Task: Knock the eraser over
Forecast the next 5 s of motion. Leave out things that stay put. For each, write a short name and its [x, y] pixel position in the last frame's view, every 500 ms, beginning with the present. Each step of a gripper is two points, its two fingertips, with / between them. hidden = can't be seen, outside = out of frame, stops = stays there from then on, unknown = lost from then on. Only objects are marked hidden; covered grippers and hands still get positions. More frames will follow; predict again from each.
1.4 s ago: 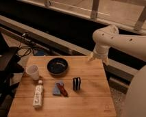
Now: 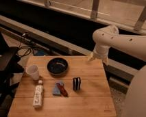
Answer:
robot's right gripper: [89, 63]/[107, 64] [89, 63]/[107, 64] [89, 62]/[106, 64] [89, 62]/[106, 64] [89, 62]/[106, 63] [89, 61]/[106, 63] [88, 61]/[106, 63] [90, 62]/[103, 63] [96, 76]/[98, 77] [97, 88]/[99, 88] [93, 85]/[95, 86]

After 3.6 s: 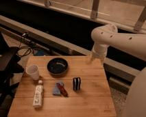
black and white striped eraser: [77, 84] [77, 84] [77, 84] [77, 84] [77, 84] [77, 84] [77, 84] [77, 84] [76, 82] [76, 80] [75, 78]
robot's right gripper: [91, 63]/[102, 65] [97, 79]/[99, 80] [97, 87]/[98, 88] [93, 85]/[94, 86] [92, 84]/[93, 84] [91, 83]/[92, 83] [88, 85]/[89, 85] [81, 87]/[82, 87] [76, 79]/[77, 79] [77, 72]/[78, 72] [77, 72]/[78, 72]

